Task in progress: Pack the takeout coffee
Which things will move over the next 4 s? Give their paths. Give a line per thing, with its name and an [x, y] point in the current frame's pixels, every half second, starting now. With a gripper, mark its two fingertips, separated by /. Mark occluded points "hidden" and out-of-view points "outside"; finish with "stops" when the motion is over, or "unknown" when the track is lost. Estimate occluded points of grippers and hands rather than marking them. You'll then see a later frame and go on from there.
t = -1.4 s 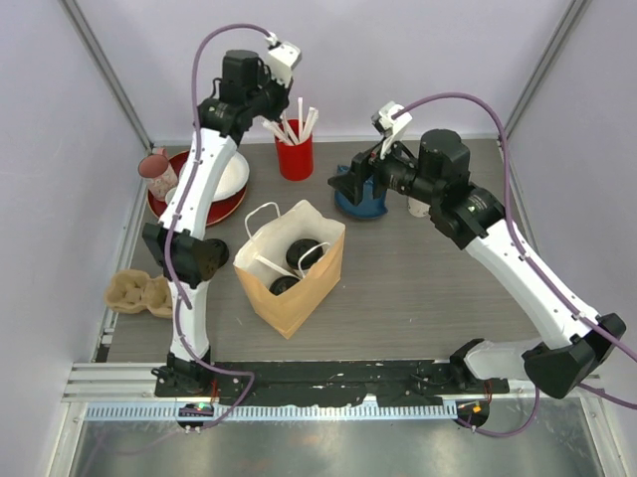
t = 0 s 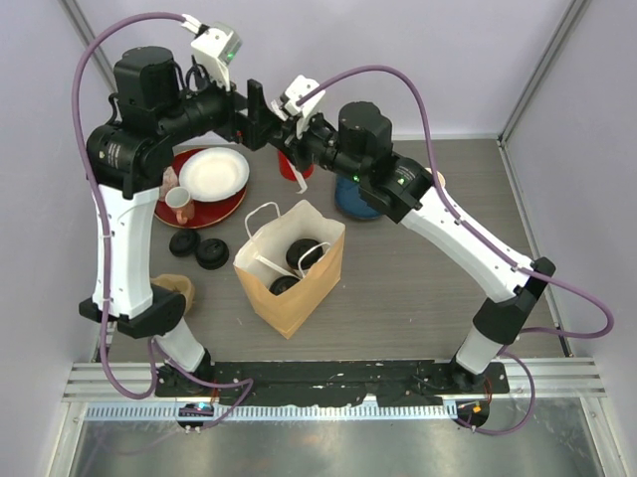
white paper-wrapped straw: [290, 149] [286, 179] [283, 215] [279, 251] [279, 257] stops
robot's left gripper: [255, 105]/[287, 124] [201, 107]/[246, 119] [186, 120]/[230, 128] [188, 137]/[230, 144] [168, 208]/[211, 213] [153, 258]/[197, 264] [184, 261]/[221, 263] [189, 261]/[223, 257] [185, 260]/[219, 253]
robot's right gripper: [270, 135]/[270, 134] [294, 138]/[294, 137] [257, 245]/[275, 222] [303, 186]/[333, 161] [411, 209]/[448, 209] [414, 245]/[447, 249] [423, 245]/[457, 251] [442, 240]/[477, 254] [448, 239]/[482, 256]

